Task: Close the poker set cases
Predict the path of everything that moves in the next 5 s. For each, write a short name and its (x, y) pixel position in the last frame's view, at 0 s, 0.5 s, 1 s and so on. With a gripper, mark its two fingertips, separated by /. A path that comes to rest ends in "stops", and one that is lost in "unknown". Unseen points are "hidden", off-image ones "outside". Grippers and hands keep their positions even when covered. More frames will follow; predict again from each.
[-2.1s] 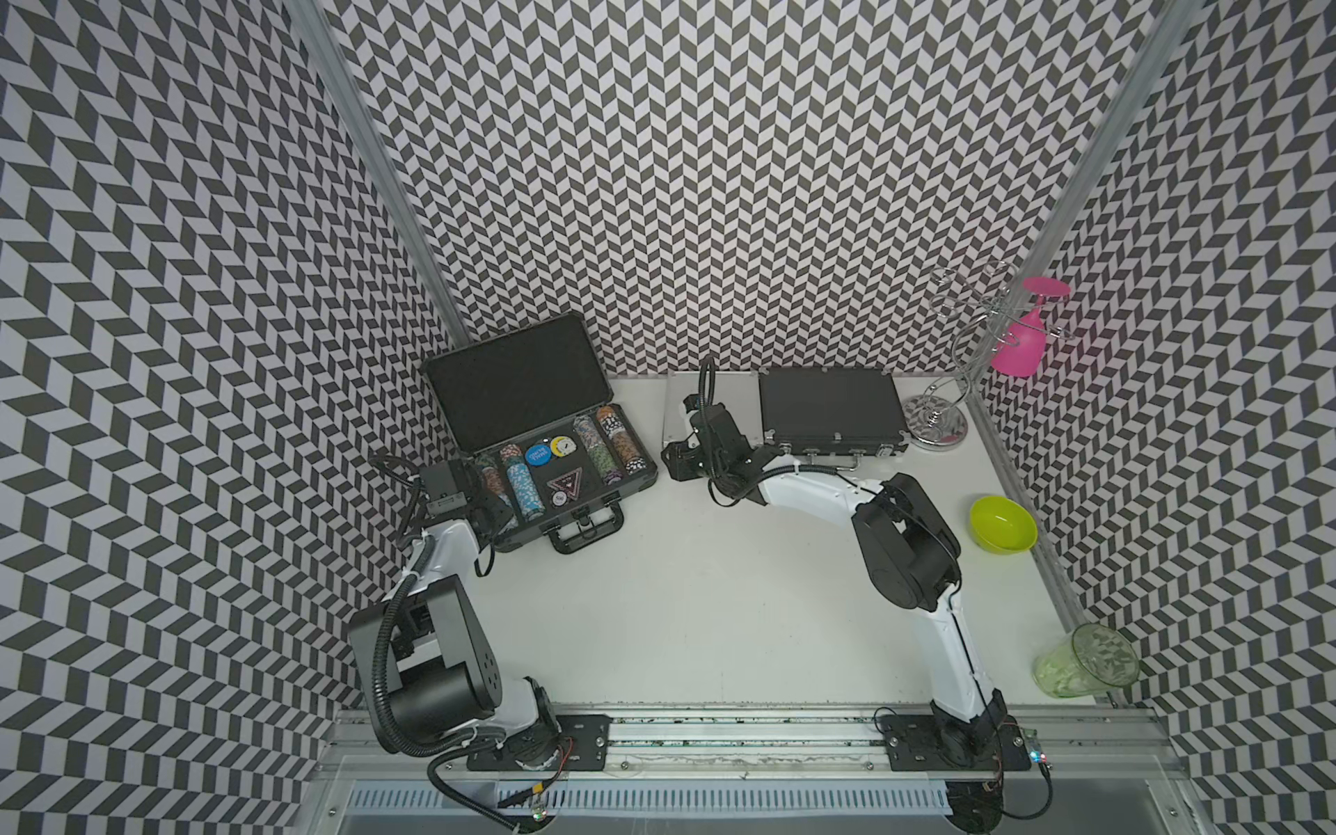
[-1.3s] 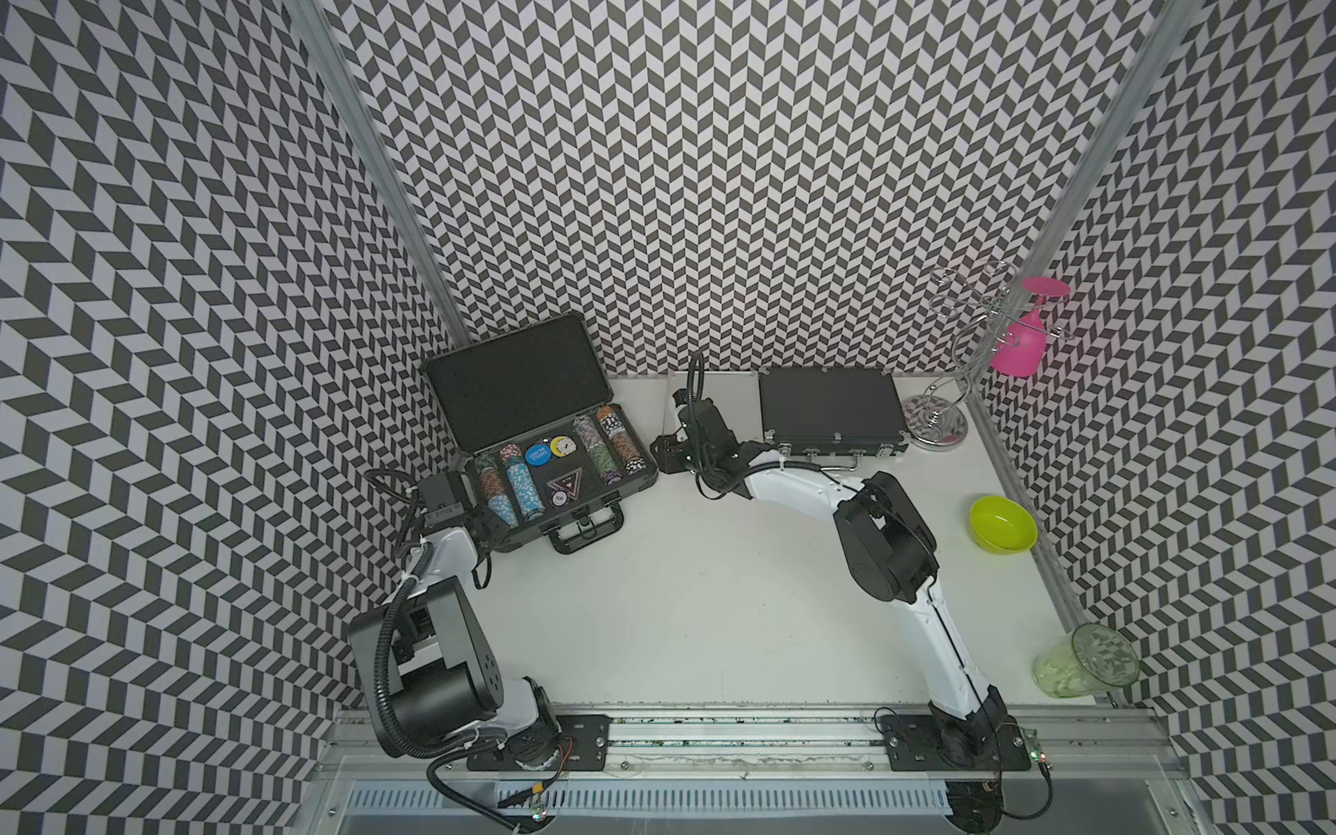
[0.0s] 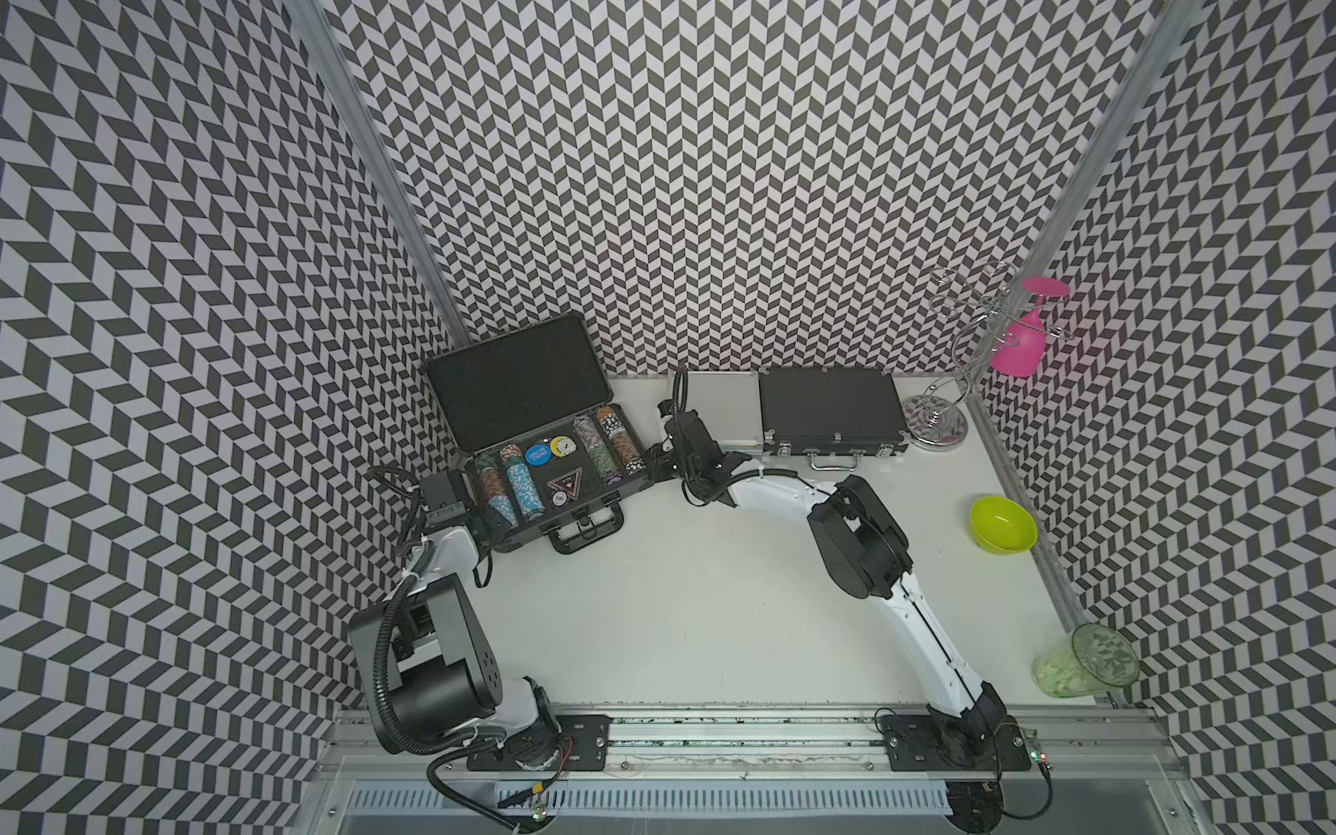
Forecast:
large dark grey poker case: (541, 432) (547, 437) (553, 442) (560, 447) (560, 447) (558, 447) (555, 447) (564, 463) (572, 480) (577, 490) (582, 499)
robot's left gripper: (485, 537)/(490, 531) (488, 541)/(493, 536) (494, 554)/(501, 547) (471, 548)/(489, 527) (475, 545)/(490, 529) (477, 546)/(491, 532) (474, 556)/(487, 542) (466, 565)/(478, 551) (468, 570)/(480, 556) (474, 570)/(486, 555) (483, 557)/(495, 545)
robot's right gripper: (645, 457)/(648, 456) (656, 473)/(659, 473) (668, 540)/(670, 540) (678, 510)/(693, 506) (658, 470)/(673, 466) (658, 477)/(666, 474) (658, 479)/(661, 478) (658, 509)/(662, 508) (666, 534)/(671, 533) (673, 544)/(677, 543) (681, 555)/(685, 554)

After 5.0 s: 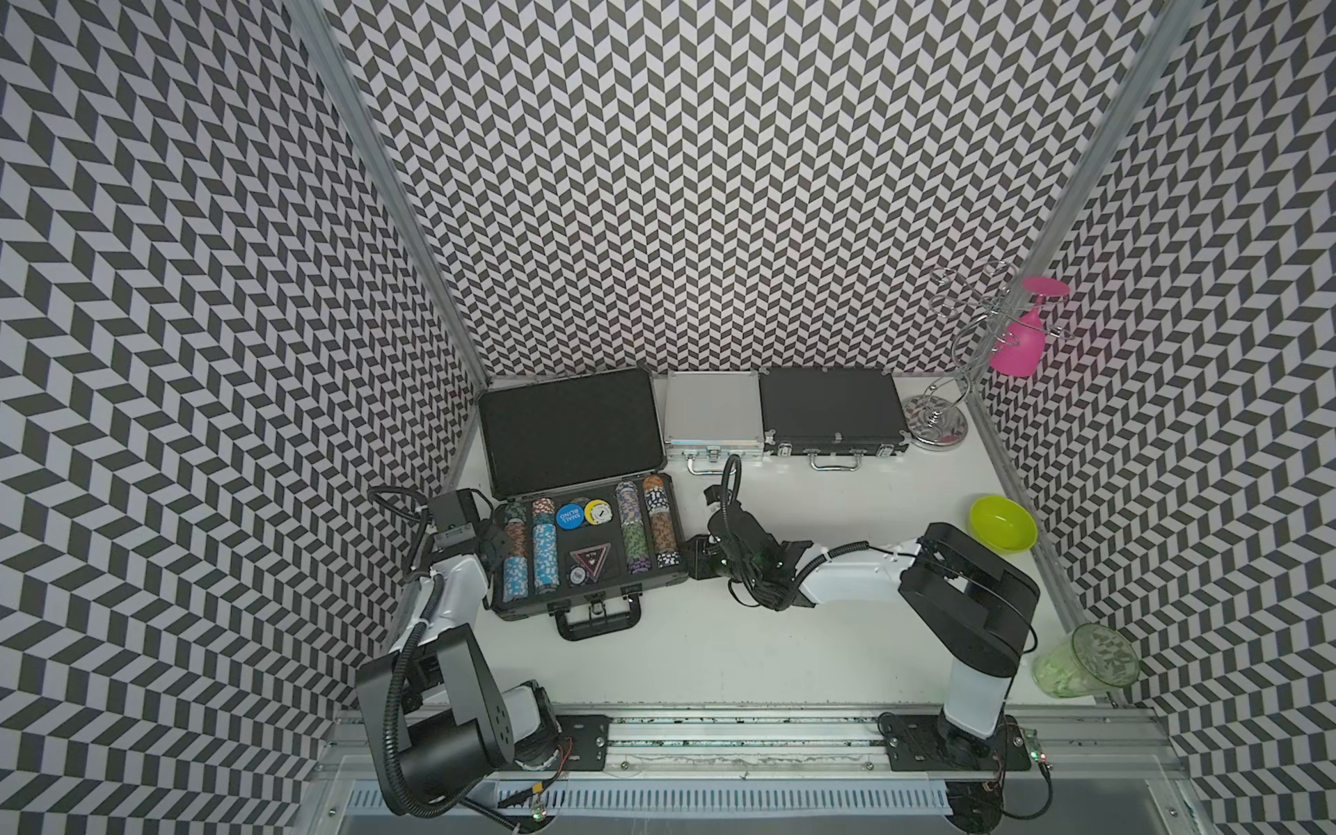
large dark grey poker case: (582, 499) (595, 506) (607, 516) (632, 513) (667, 500) (698, 490) (718, 486) stops
robot's left gripper: (483, 557)/(495, 545) (502, 553)/(514, 540) (489, 559)/(509, 538) (529, 552)/(547, 536) (571, 530)/(588, 518) (610, 515)/(627, 505) (627, 508)/(643, 498) (620, 513)/(640, 502) (598, 495)/(618, 484) (580, 498)/(602, 487) (579, 497)/(600, 486)
robot's right gripper: (681, 555)/(685, 554) (694, 569)/(698, 569) (711, 576)/(715, 576) (732, 572)/(735, 572) (765, 565)/(769, 566) (802, 552)/(805, 554) (817, 552)/(820, 553) (820, 544)/(842, 549) (810, 430)/(836, 434) (791, 409)/(814, 411) (803, 423)/(808, 423)

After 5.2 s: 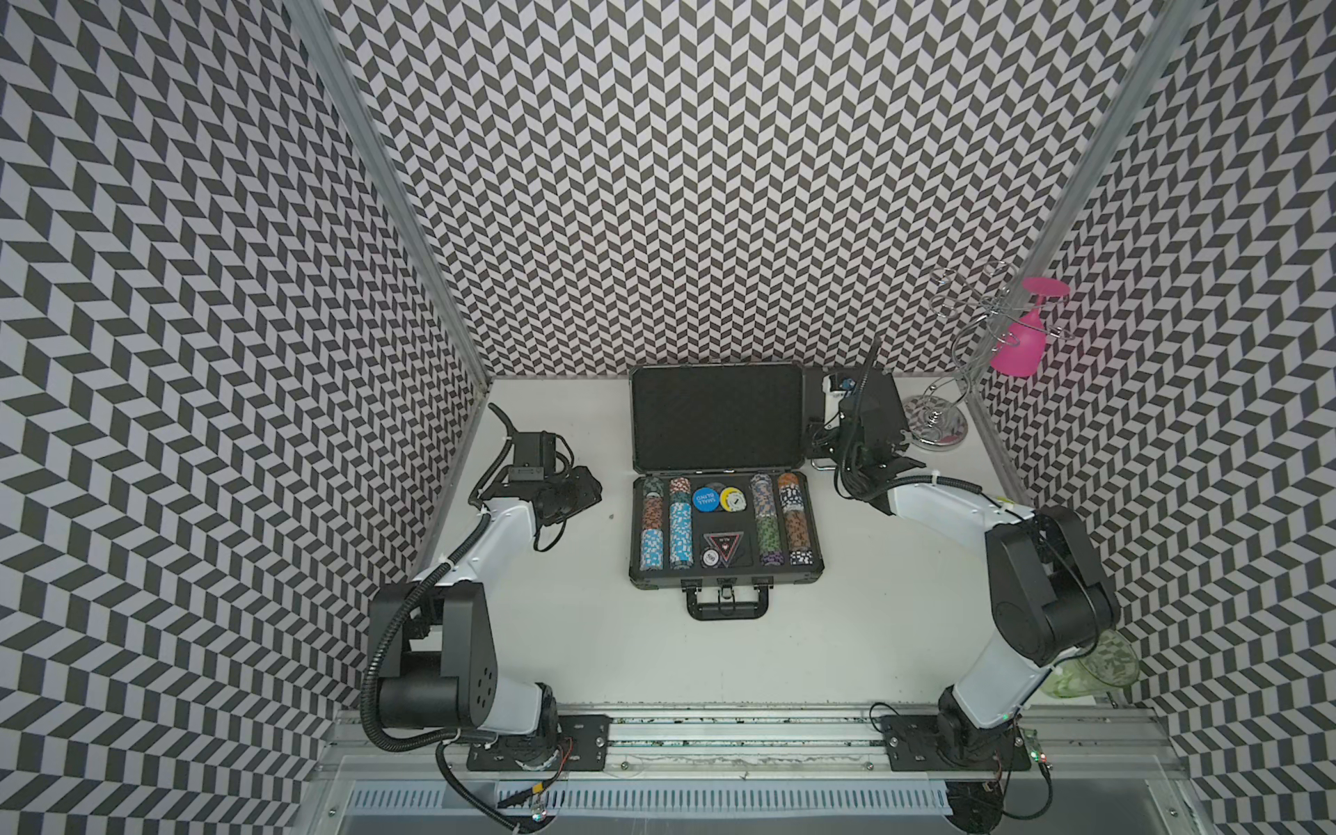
large dark grey poker case: (722, 484) (722, 484) (722, 484) (724, 495) (726, 514) (726, 526) stops
robot's left gripper: (579, 497)/(600, 486) (580, 497)/(601, 486) (580, 496)/(601, 484) (582, 492)/(602, 480) (596, 482)/(614, 470) (596, 484)/(615, 472) (642, 476)/(659, 472) (694, 501)/(706, 504) (696, 499)/(710, 504) (727, 533)/(731, 535) (728, 537)/(732, 539)
robot's right gripper: (811, 418)/(813, 418) (798, 392)/(813, 391) (801, 403)/(803, 403) (812, 427)/(814, 426) (819, 468)/(831, 466) (820, 511)/(836, 511) (820, 507)/(843, 510) (775, 516)/(795, 514) (753, 537)/(767, 535) (755, 533)/(768, 533) (752, 556)/(769, 554)

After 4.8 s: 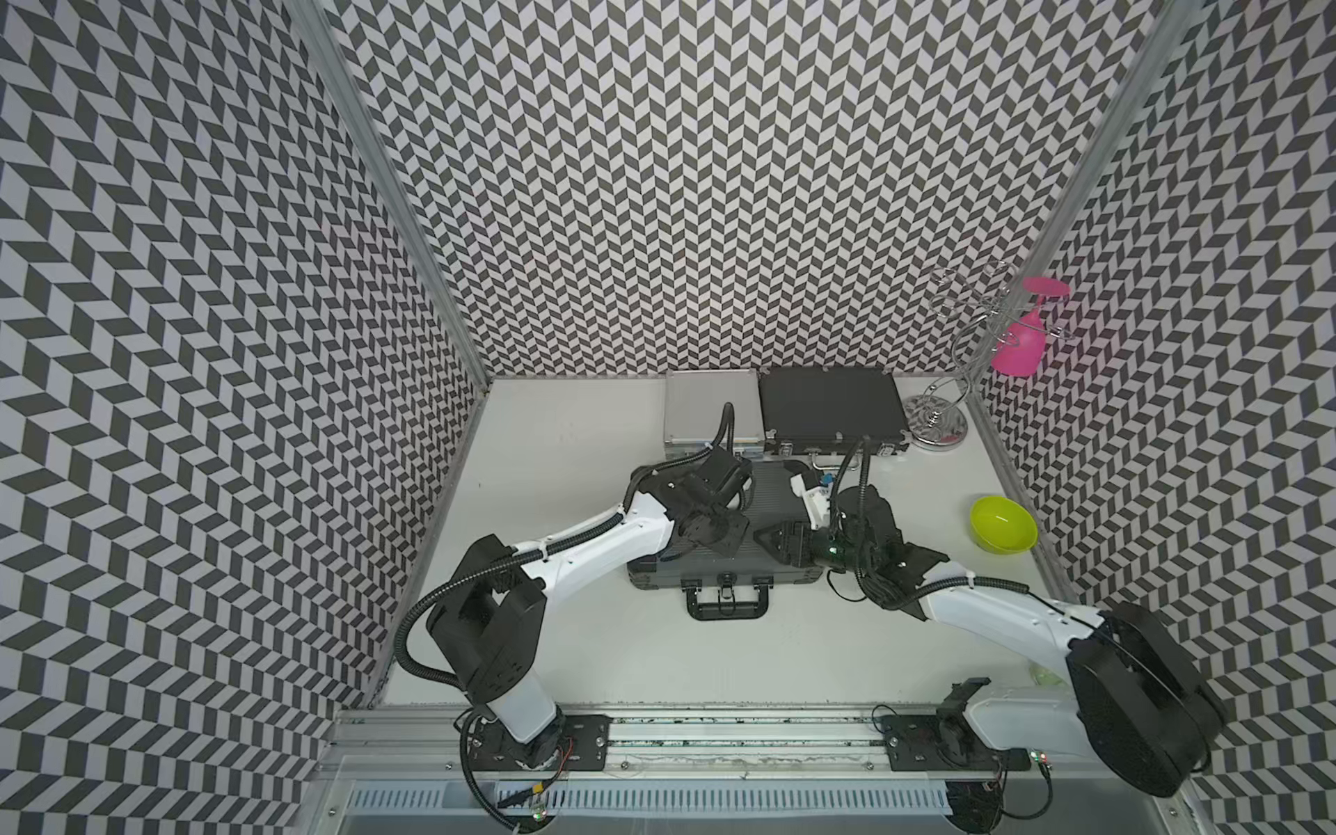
robot's right gripper: (754, 538)/(770, 538) (751, 618)/(772, 618) (730, 611)/(752, 615) (709, 600)/(733, 604) (705, 595)/(736, 599) (702, 592)/(732, 599) (710, 591)/(736, 601) (710, 584)/(743, 593) (702, 588)/(739, 594) (696, 586)/(729, 595) (699, 587)/(728, 598)

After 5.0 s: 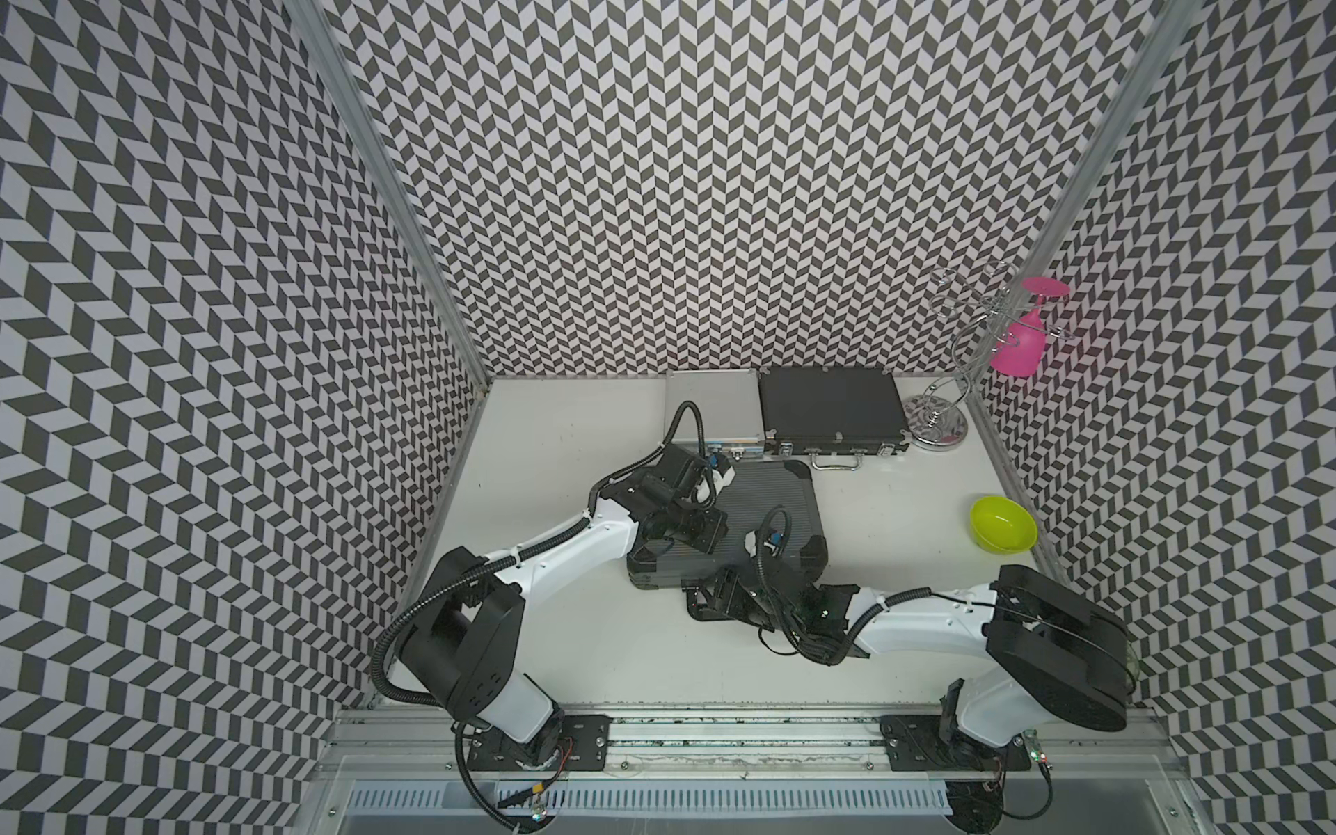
robot's right gripper: (699, 587)/(728, 598) (701, 583)/(728, 595) (701, 582)/(728, 595) (703, 582)/(728, 595) (706, 582)/(730, 595) (699, 558)/(715, 574) (708, 571)/(726, 583) (708, 566)/(727, 577) (708, 564)/(727, 574) (704, 567)/(723, 576) (715, 585)/(728, 588)

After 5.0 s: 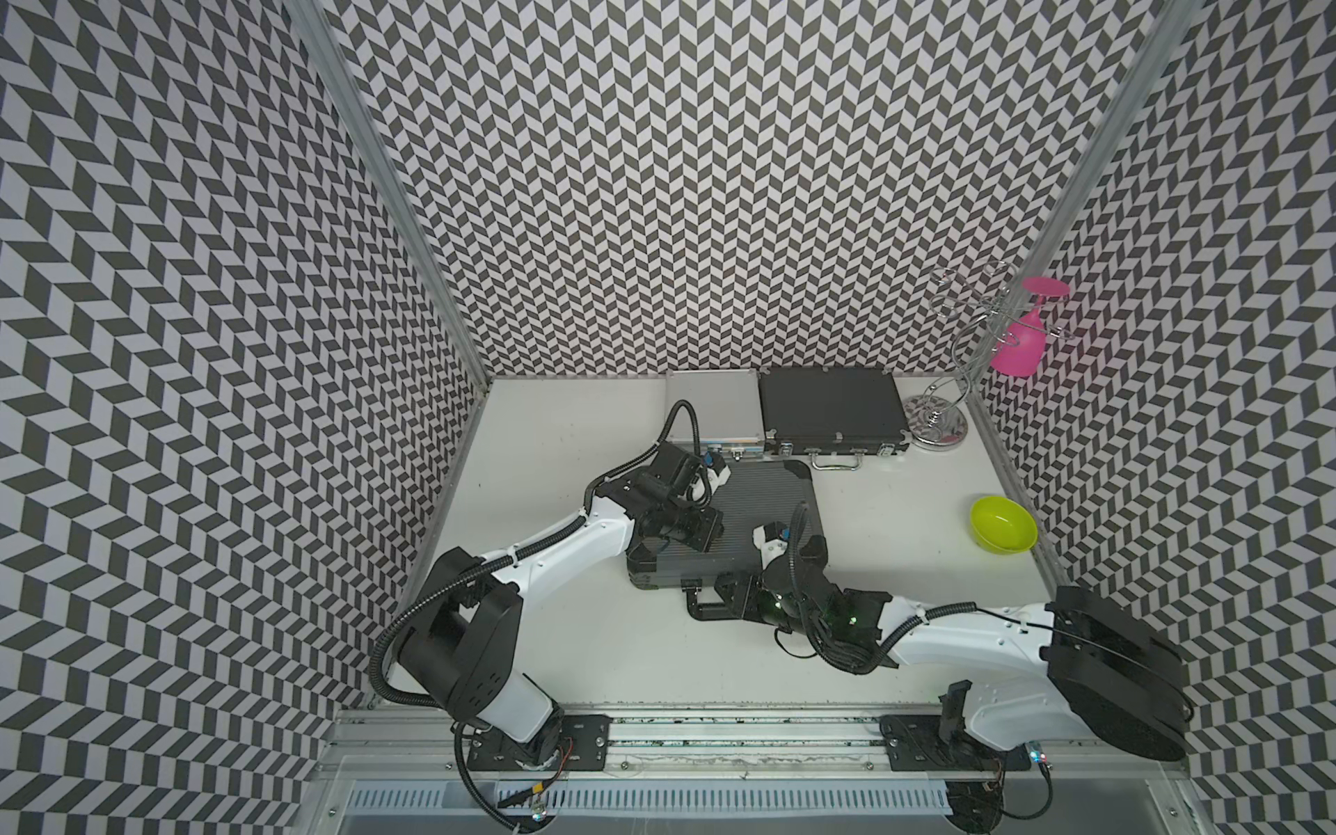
robot's left gripper: (715, 532)/(719, 534) (715, 532)/(719, 534) (715, 532)/(719, 534) (715, 532)/(719, 534) (715, 532)/(719, 534) (715, 532)/(719, 533) (715, 532)/(719, 534) (703, 528)/(709, 531) (678, 534)/(690, 539) (671, 546)/(694, 557) (665, 531)/(685, 555)
robot's right gripper: (715, 585)/(728, 588) (721, 600)/(730, 602) (725, 596)/(738, 597) (734, 589)/(767, 593) (735, 595)/(766, 600) (737, 598)/(760, 602) (727, 582)/(750, 586) (713, 560)/(735, 564) stops

